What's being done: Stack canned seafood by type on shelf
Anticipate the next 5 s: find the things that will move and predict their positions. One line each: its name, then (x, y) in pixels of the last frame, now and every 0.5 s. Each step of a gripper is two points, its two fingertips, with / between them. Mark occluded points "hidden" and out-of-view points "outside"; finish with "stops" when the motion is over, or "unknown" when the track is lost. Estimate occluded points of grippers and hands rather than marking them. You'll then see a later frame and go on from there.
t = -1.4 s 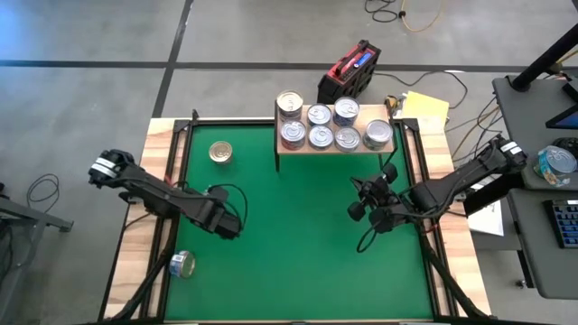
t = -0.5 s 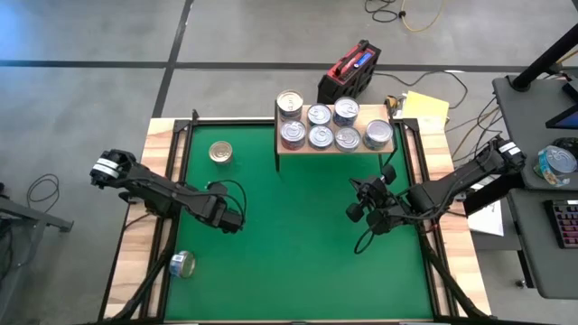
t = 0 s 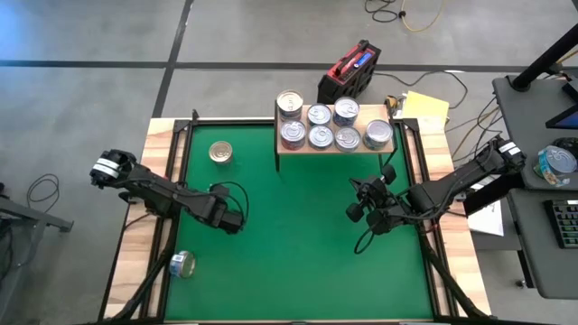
robot's left gripper: (216, 206)/(216, 206) (239, 216)/(239, 216) (220, 209)/(220, 209) (228, 214)/(228, 214) (236, 222)/(236, 222) (263, 236)/(263, 236) (269, 232)/(269, 232) (267, 239)/(267, 239) (249, 228)/(249, 228) (242, 230)/(247, 235) (245, 231)/(253, 239)
robot's right gripper: (349, 180)/(350, 180) (349, 180)/(350, 180) (349, 180)/(350, 180) (349, 180)/(349, 180) (349, 183)/(349, 183) (349, 193)/(349, 193) (344, 206)/(344, 206) (332, 212)/(332, 212) (308, 215)/(308, 215) (293, 223)/(295, 220) (293, 228)/(299, 218)

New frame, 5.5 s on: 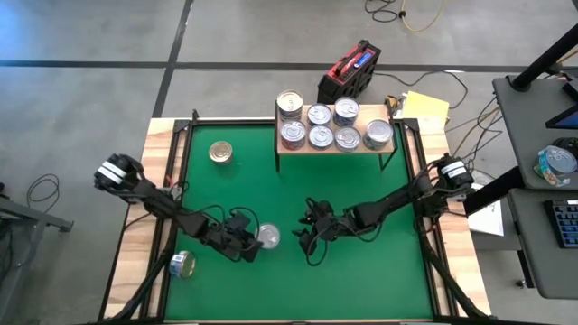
teal-labelled can: (267, 236) (278, 239) (281, 241) (282, 245) (285, 247) (288, 250) (288, 252) (287, 250) (290, 247) stops
robot's left gripper: (255, 237)/(262, 244) (266, 239)/(272, 247) (270, 239)/(275, 247) (273, 239)/(277, 247) (276, 238)/(279, 247) (275, 236)/(277, 245) (279, 240)/(280, 253) (279, 244)/(281, 257) (279, 242)/(281, 254) (282, 237)/(283, 249) (284, 238)/(285, 251)
robot's right gripper: (292, 232)/(298, 222) (289, 240)/(294, 231) (289, 244)/(294, 235) (288, 247)/(292, 239) (287, 244)/(289, 239) (291, 236)/(291, 236) (294, 226)/(294, 226) (300, 238)/(300, 238) (305, 250)/(302, 240) (302, 248)/(294, 233) (300, 248)/(292, 234)

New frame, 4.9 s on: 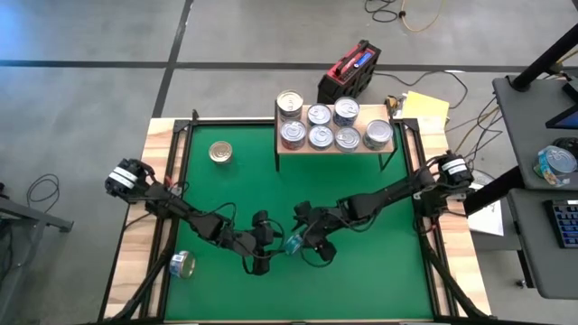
teal-labelled can: (294, 245) (294, 244) (300, 241) (307, 209) (311, 171) (315, 134) (319, 105) (318, 107) stops
robot's left gripper: (284, 238)/(285, 251) (285, 235)/(285, 248) (285, 231)/(287, 244) (284, 222)/(285, 235) (269, 191)/(275, 202) (268, 210)/(269, 221) (250, 198)/(252, 207) (245, 182)/(249, 190) stops
robot's right gripper: (300, 248)/(292, 233) (300, 249)/(293, 238) (303, 244)/(299, 237) (312, 213)/(311, 205) (322, 162)/(322, 156) (322, 123)/(324, 116) (320, 109)/(322, 101) (318, 111)/(320, 103) stops

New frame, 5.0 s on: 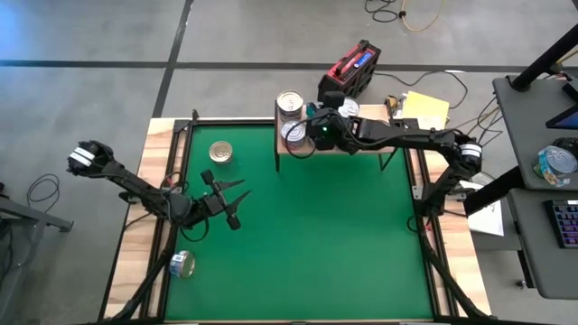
robot's right gripper: (318, 115)/(319, 107) (319, 114)/(320, 107) (320, 115)/(321, 108) (320, 115)/(321, 107) (320, 116)/(321, 106) (317, 120)/(318, 109) (315, 122)/(317, 110) stops

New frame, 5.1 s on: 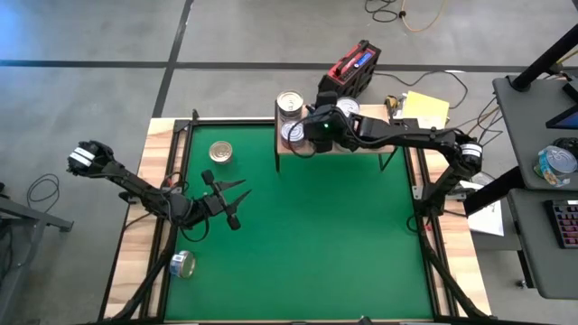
robot's left gripper: (246, 182)/(251, 190) (246, 182)/(251, 190) (246, 182)/(251, 190) (247, 181)/(252, 189) (251, 190)/(254, 198) (257, 198)/(260, 205) (255, 203)/(260, 210) (246, 210)/(249, 216) (246, 209)/(249, 213) (237, 178)/(238, 179) (228, 160)/(228, 160)
robot's right gripper: (311, 124)/(312, 106) (310, 120)/(313, 101) (319, 121)/(324, 107) (328, 146)/(328, 146) (332, 186)/(332, 186) (338, 205)/(338, 205) (340, 217)/(340, 216) (343, 223)/(343, 223) (345, 223)/(345, 223) stops

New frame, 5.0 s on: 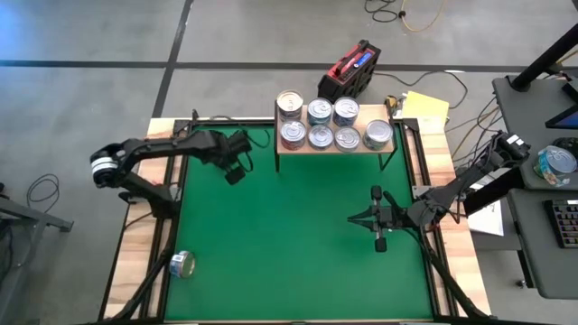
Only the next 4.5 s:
gold-lidded can: hidden (220, 153) hidden hidden hidden hidden (264, 231) (271, 229) stops
robot's left gripper: (228, 160)/(228, 160) (223, 148)/(223, 148) (222, 154)/(222, 154) (224, 160)/(224, 160) (232, 176)/(232, 176) (239, 205)/(239, 205) (257, 234)/(257, 234) (271, 232)/(271, 232) (268, 229)/(268, 229) (265, 239)/(265, 239)
robot's right gripper: (348, 220)/(348, 220) (347, 221)/(347, 220) (347, 221)/(347, 220) (347, 221)/(347, 220) (347, 221)/(347, 220) (347, 221)/(347, 220) (347, 214)/(347, 214) (340, 213)/(340, 213) (321, 215)/(321, 215) (308, 221)/(308, 221)

